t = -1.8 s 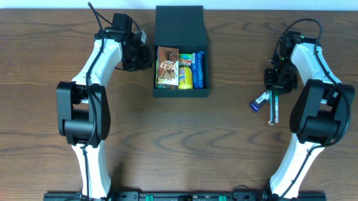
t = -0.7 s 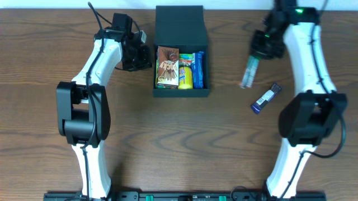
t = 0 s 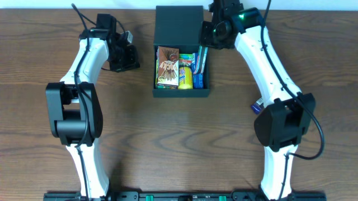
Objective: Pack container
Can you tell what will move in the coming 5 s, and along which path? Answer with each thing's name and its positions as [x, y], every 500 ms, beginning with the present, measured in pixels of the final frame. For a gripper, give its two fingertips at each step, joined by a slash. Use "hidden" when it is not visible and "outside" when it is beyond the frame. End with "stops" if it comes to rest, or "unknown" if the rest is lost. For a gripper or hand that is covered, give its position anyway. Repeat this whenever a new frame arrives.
dark green lidded box: [181, 52] [181, 52] [181, 52] [182, 52] [181, 52] [181, 54] [181, 55] [182, 55] [182, 56] [182, 60] [182, 64]
green snack bar: [201, 58] [201, 68] [203, 70] [204, 70] [204, 71] [204, 73] [204, 73] [204, 73] [205, 74] [205, 79] [205, 83]
brown Pocky box: [168, 67] [168, 67] [168, 67] [170, 67] [170, 68] [169, 69] [170, 70] [170, 71] [171, 72] [171, 76] [171, 80]
left gripper: [140, 66]/[138, 68] [139, 66]/[136, 68] [142, 66]/[139, 68] [154, 68]/[152, 70] [154, 77]/[152, 78] [154, 78]/[152, 80] [154, 73]/[152, 75] [155, 67]/[153, 69] [155, 64]/[153, 66] [154, 69]/[152, 71] [153, 71]/[151, 74]
right gripper: [200, 46]/[208, 48] [195, 51]/[208, 54] [209, 49]/[215, 51] [210, 63]/[213, 65] [209, 74]/[211, 76] [209, 77]/[211, 79] [210, 71]/[212, 73] [210, 65]/[212, 67] [210, 61]/[211, 63] [215, 66]/[217, 67] [224, 70]/[227, 73]

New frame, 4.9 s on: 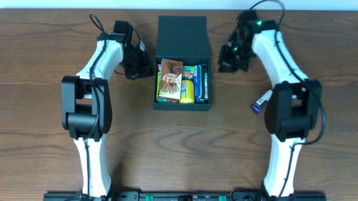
dark blue bar with white label: [266, 98] [266, 98] [266, 98] [266, 98] [266, 98] [265, 98] [265, 96] [263, 87] [239, 82] [216, 77] [200, 75]
left gripper: [154, 73]/[152, 75] [149, 64]/[147, 66] [144, 55]/[142, 58] stops
right gripper: [219, 69]/[222, 71] [243, 72]/[251, 79] [268, 75]/[281, 88] [266, 78]/[280, 90] [265, 81]/[278, 93] [265, 85]/[276, 95] [268, 86]/[275, 92] [265, 76]/[272, 81] [239, 70]/[246, 73] [213, 63]/[221, 66] [196, 61]/[204, 62]

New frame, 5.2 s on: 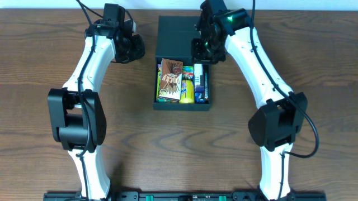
dark green lidded box: [182, 64] [182, 64] [182, 64] [182, 64] [182, 64] [183, 63] [182, 62] [180, 57] [179, 53] stops
left gripper: [144, 55]/[142, 57] [144, 55]/[142, 57] [145, 50]/[143, 52] [150, 46]/[149, 48] [156, 41]/[155, 44] [157, 43]/[156, 46] [154, 38]/[153, 41] [149, 24]/[148, 27] [147, 12]/[146, 14] stops
right gripper: [194, 62]/[202, 63] [187, 63]/[204, 65] [214, 41]/[223, 45] [213, 47]/[218, 50] [211, 53]/[214, 55] [211, 49]/[213, 52] [209, 42]/[210, 45] [205, 29]/[206, 32] [205, 19]/[206, 22] [211, 14]/[213, 16] [236, 10]/[237, 12]

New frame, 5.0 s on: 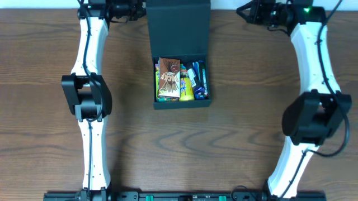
dark green lidded box: [180, 52] [182, 56] [182, 67] [181, 78] stops
left gripper: [149, 10]/[148, 13] [170, 5]/[168, 7] [160, 23]/[158, 25] [150, 40]/[147, 42] [154, 49]/[151, 52] [162, 55]/[158, 60] [147, 128]/[142, 132] [156, 140]/[153, 143] [151, 134]/[149, 137] [130, 114]/[128, 117] [119, 121]/[118, 123]
right gripper: [236, 10]/[237, 12] [220, 16]/[221, 18] [221, 27]/[222, 30] [221, 38]/[223, 41] [231, 52]/[233, 55] [243, 67]/[246, 70] [243, 138]/[246, 142] [231, 147]/[232, 150] stops

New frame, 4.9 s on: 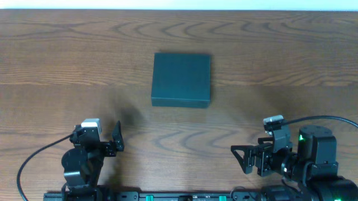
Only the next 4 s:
right gripper: [231, 147]/[232, 150] [231, 147]/[232, 150] [231, 147]/[232, 150] [235, 144]/[237, 148] [239, 143]/[240, 147] [233, 147]/[234, 150] stops

